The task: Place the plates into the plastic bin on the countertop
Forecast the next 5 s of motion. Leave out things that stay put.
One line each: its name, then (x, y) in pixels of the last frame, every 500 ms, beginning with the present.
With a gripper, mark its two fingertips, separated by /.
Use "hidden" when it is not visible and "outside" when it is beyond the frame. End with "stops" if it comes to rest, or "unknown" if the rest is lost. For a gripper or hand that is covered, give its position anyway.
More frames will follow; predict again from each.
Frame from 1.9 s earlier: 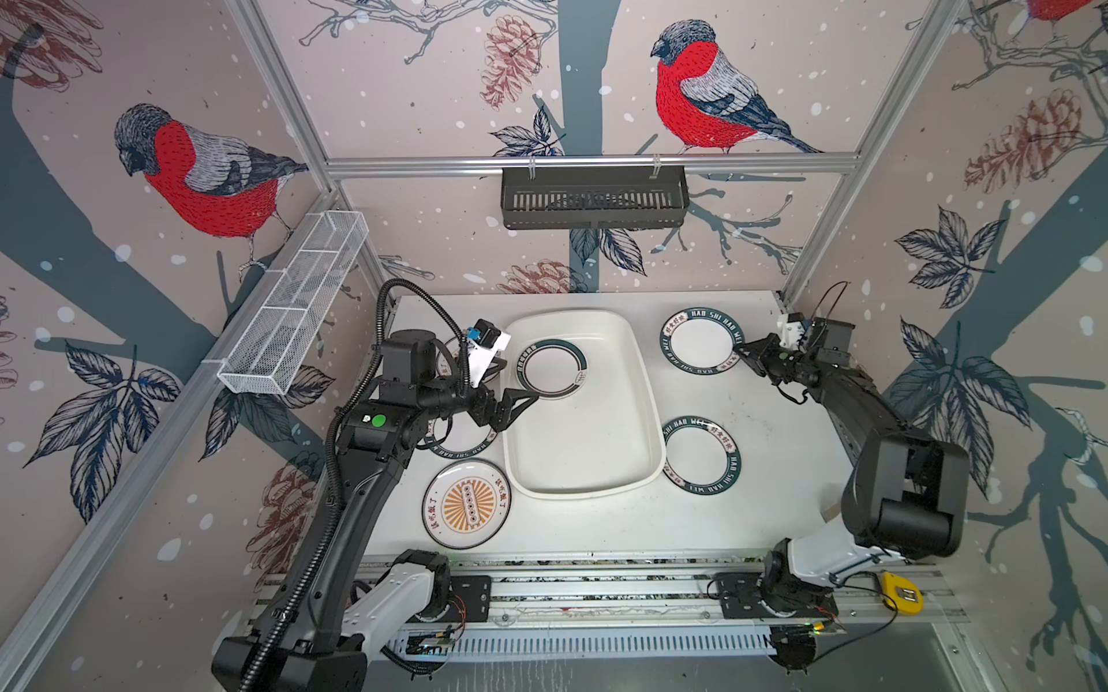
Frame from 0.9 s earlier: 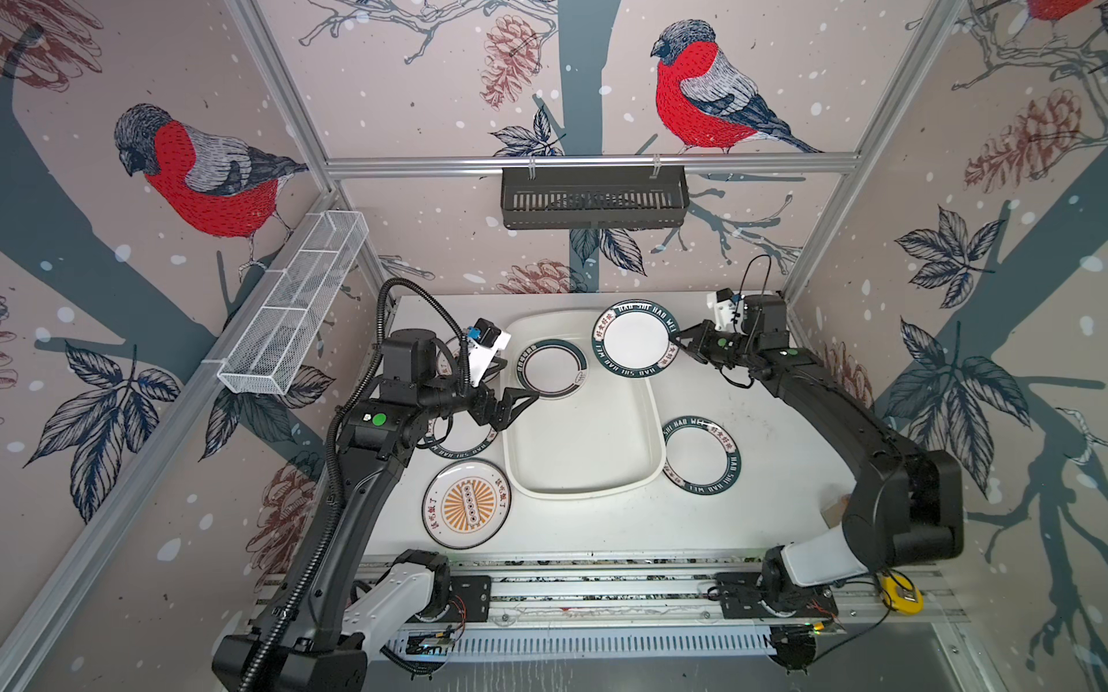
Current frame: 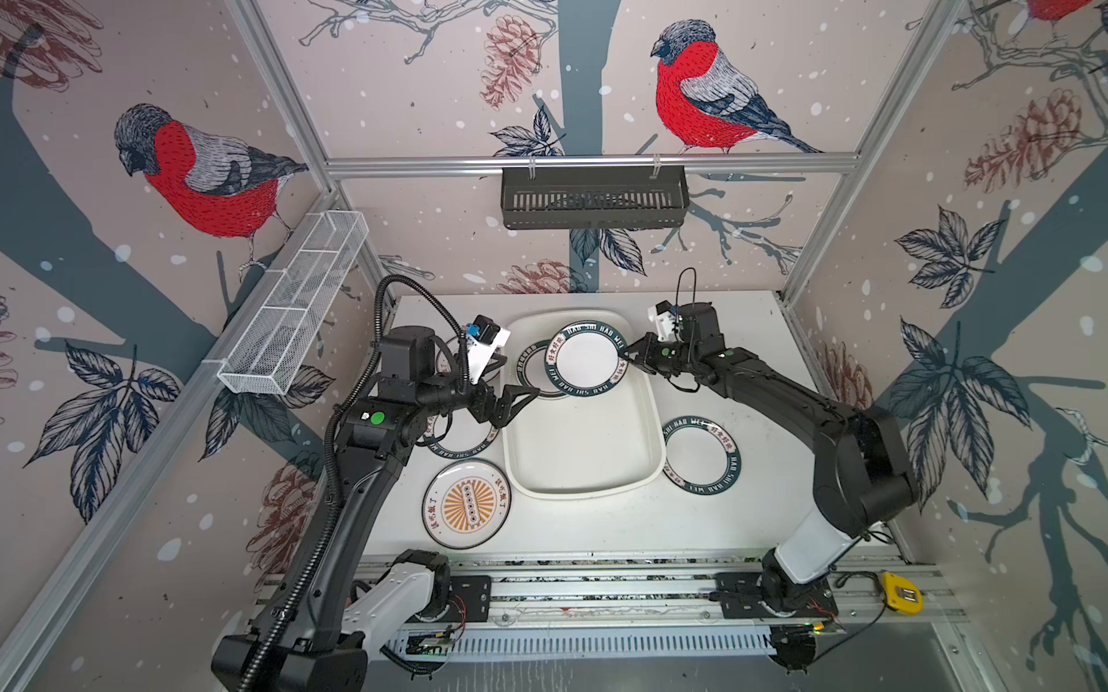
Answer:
green-rimmed white plate: (587, 358) (579, 361) (574, 358) (569, 356) (566, 360) (564, 363) stops
robot's right gripper: (619, 353)/(620, 354) (610, 357)/(611, 357) (602, 355)/(603, 355) (597, 353)/(598, 353) (593, 354)/(594, 354) (592, 356)/(593, 357) stops

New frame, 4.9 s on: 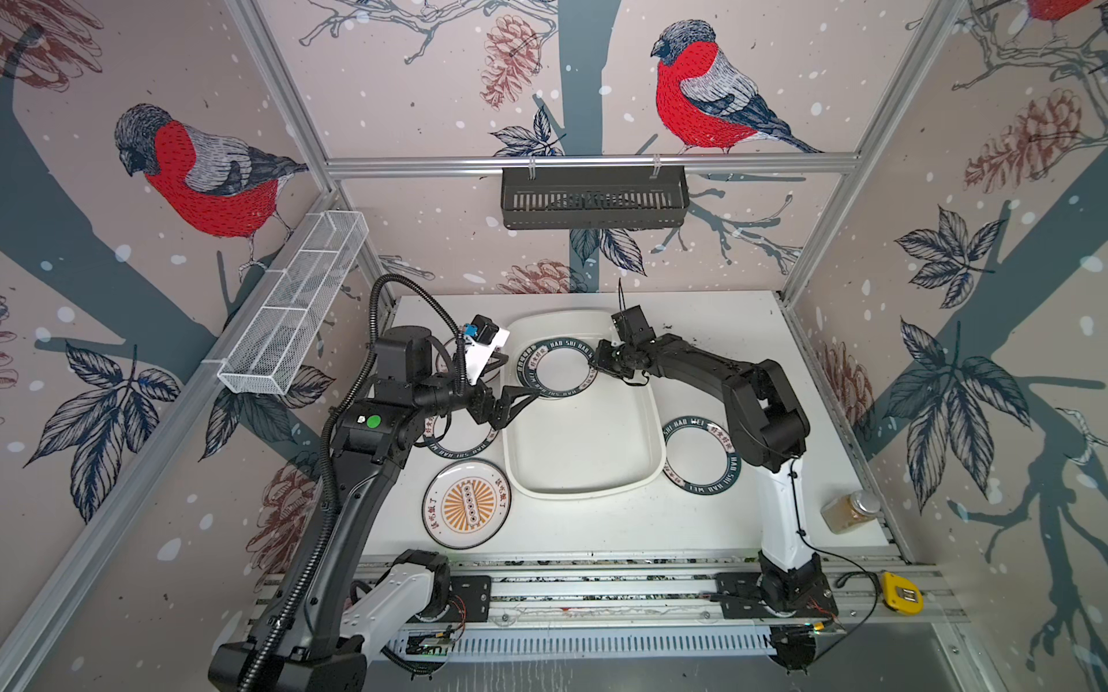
robot's right gripper: (588, 360)/(597, 364) (582, 360)/(591, 364) (581, 357)/(590, 360) (603, 334)/(614, 337) (685, 374)/(700, 383) (733, 416)/(750, 433) (731, 455)/(746, 474) (725, 467)/(738, 485) (721, 464)/(732, 480) stops

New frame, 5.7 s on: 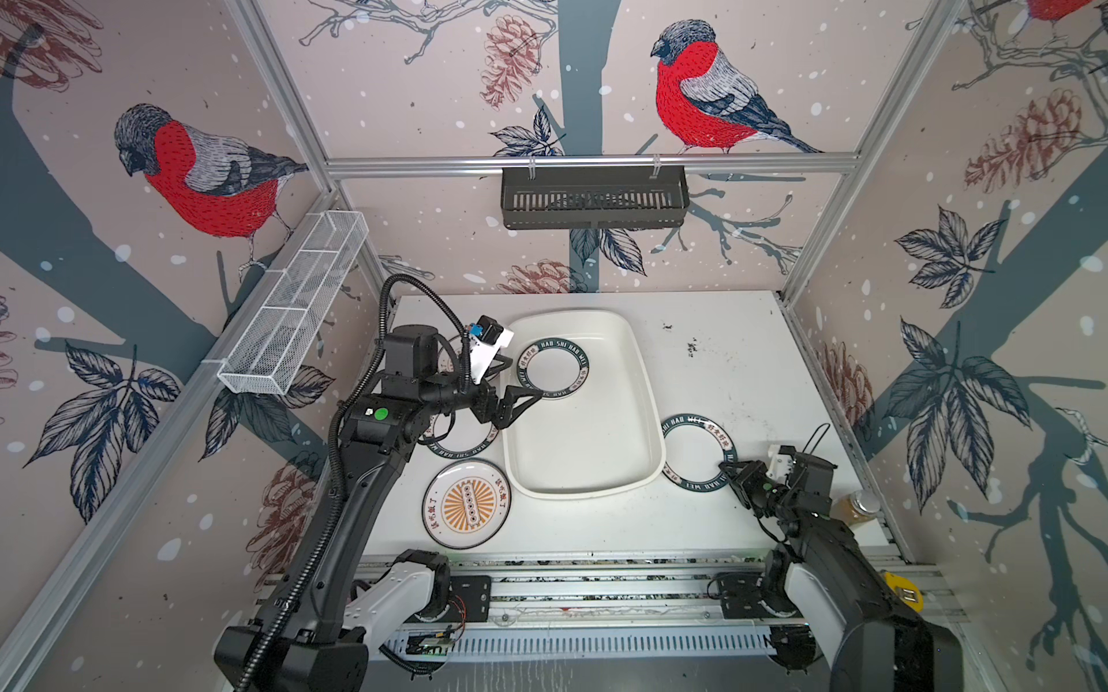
green-rimmed white plate: (694, 452) (694, 451) (693, 450) (694, 446) (701, 438) (713, 417) (722, 400) (722, 381) (698, 362) (654, 348) (607, 348)
robot's right gripper: (721, 464)/(725, 472) (722, 464)/(724, 471) (721, 465)/(723, 468) (724, 463)/(725, 464) (731, 454)/(731, 455) (743, 435)/(743, 436) (752, 419)/(753, 420) (756, 398)/(757, 399) (732, 373)/(733, 374) (687, 356)/(688, 357) (639, 351)/(640, 351)

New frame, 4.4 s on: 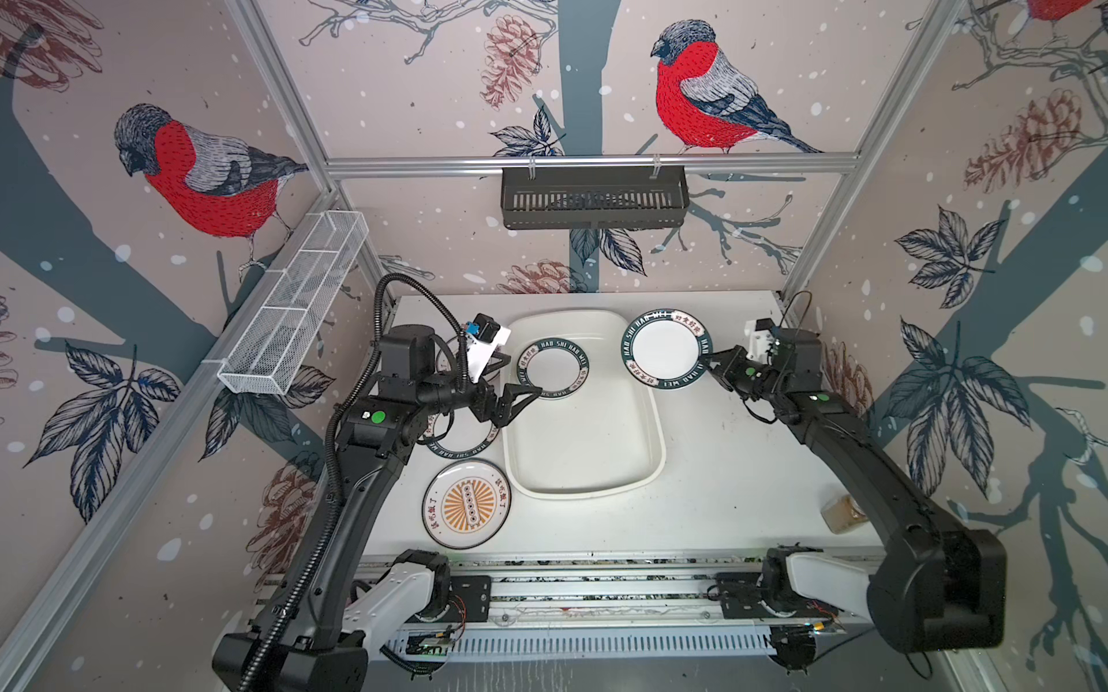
green-rimmed white plate: (667, 348) (619, 348) (584, 355) (570, 356) (563, 357) (559, 358) stops
robot's right gripper: (700, 359)/(701, 360) (652, 351)/(653, 352) (613, 355)/(614, 356) (600, 355)/(601, 356) (590, 357)/(591, 357) stops

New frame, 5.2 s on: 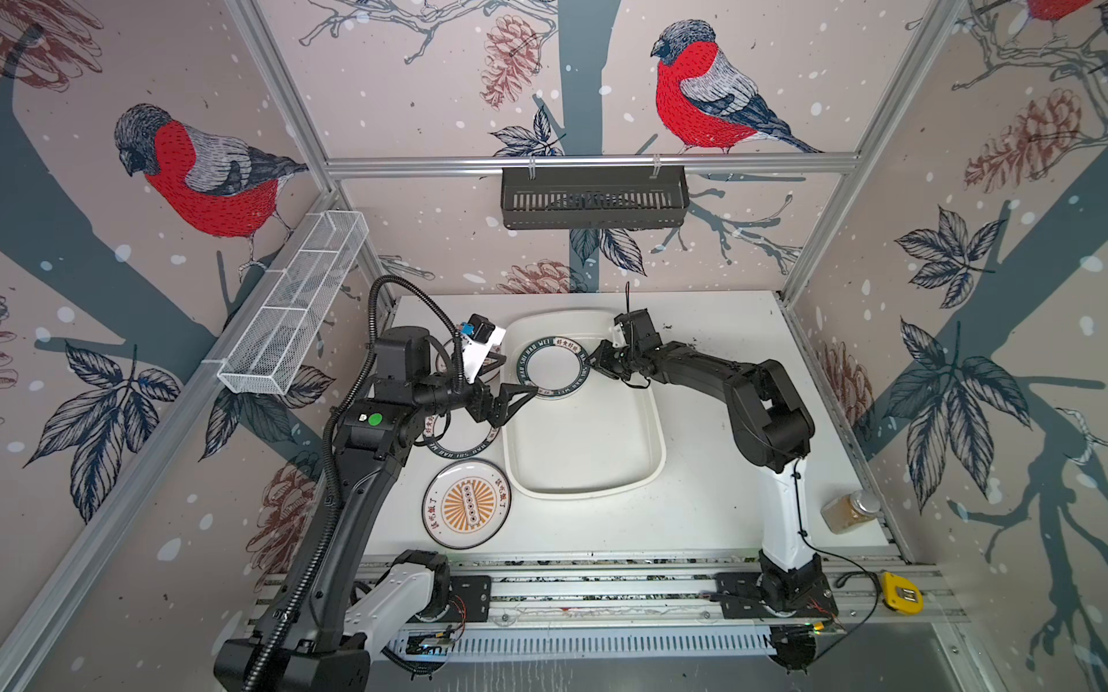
robot's left gripper: (506, 358)/(536, 389) (505, 361)/(535, 391) (486, 362)/(524, 381) (474, 365)/(513, 376) (474, 365)/(513, 375) (477, 365)/(515, 375) (467, 355)/(507, 370) (459, 382)/(499, 397) (445, 387)/(486, 397) (448, 410)/(484, 425) (419, 425)/(455, 434)
robot's right gripper: (585, 360)/(591, 363) (586, 352)/(592, 356) (596, 366)/(604, 369) (578, 384)/(586, 384) (572, 397)/(579, 397) (568, 393)/(575, 393) (579, 397)/(588, 397) (595, 401)/(604, 402) stops

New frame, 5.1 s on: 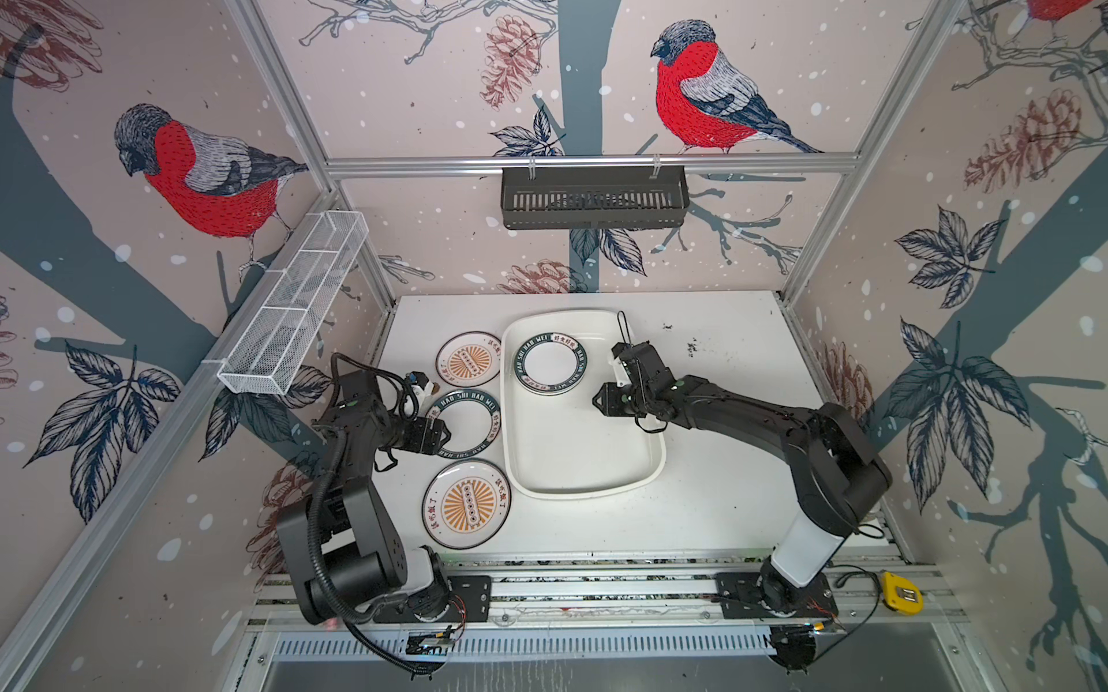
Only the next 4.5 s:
robot's left gripper: (416, 430)/(450, 436) (407, 439)/(432, 437) (416, 437)/(436, 433) (426, 432)/(444, 428) (428, 428)/(445, 423) (434, 428)/(446, 424) (440, 427)/(449, 424) (442, 425)/(449, 422) stops

